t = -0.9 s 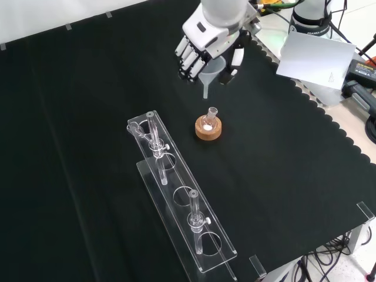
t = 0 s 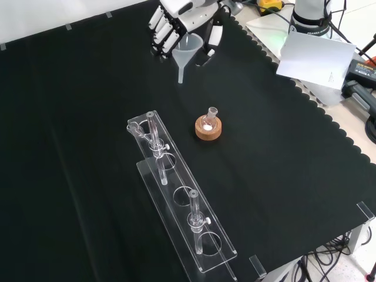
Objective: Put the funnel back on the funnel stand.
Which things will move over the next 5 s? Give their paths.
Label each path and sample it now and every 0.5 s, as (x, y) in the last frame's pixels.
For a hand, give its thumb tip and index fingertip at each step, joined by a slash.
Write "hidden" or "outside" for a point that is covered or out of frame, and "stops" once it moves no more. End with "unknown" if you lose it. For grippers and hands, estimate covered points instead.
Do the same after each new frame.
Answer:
translucent plastic funnel: (186, 52) (173, 55) (163, 64) (157, 76) (151, 84) (149, 95) (148, 104) (146, 113) (145, 119) stops
white five-fingered robot hand: (199, 64)/(164, 59) (186, 68)/(150, 63) (177, 77)/(139, 72) (171, 89)/(133, 86) (166, 97)/(128, 96) (163, 107)/(126, 107) (163, 115)/(125, 118) (164, 122)/(122, 126) (173, 121)/(118, 128) (182, 106)/(121, 111) (193, 75)/(131, 74)

